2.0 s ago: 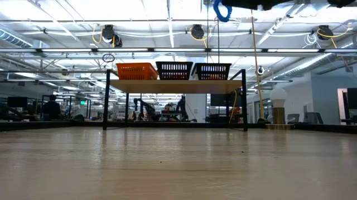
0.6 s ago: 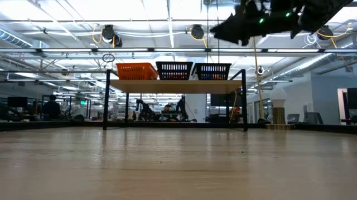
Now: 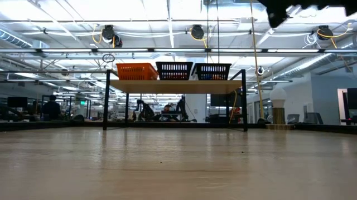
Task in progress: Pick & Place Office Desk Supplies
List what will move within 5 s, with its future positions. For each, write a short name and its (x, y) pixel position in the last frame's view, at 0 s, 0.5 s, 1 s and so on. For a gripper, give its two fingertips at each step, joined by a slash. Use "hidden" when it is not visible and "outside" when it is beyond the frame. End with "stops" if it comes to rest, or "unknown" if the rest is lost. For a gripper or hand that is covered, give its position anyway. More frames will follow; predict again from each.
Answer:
robot's left gripper: outside (54, 4)/outside (58, 35)/(50, 27) (57, 44)/(47, 36) (56, 46)/(47, 39) (43, 49)/(28, 40) (37, 49)/(20, 39) (37, 49)/(20, 39) (37, 47)/(20, 36) (37, 47)/(20, 36) (40, 47)/(24, 36)
robot's right gripper: outside outside/(289, 19) (291, 34)/(274, 47) (276, 46)/(265, 56) (271, 58)/(262, 67) (272, 58)/(262, 67) (274, 53)/(265, 63) (280, 63)/(273, 71) (285, 54)/(275, 60) (285, 51)/(275, 57) (285, 50)/(275, 57)

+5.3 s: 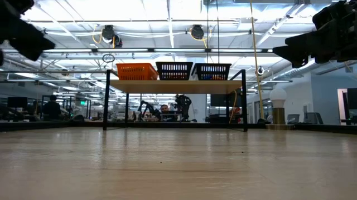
robot's left gripper: (52, 46)/(40, 37) (83, 54)/(73, 49) (89, 52)/(83, 47) (90, 58)/(84, 54) stops

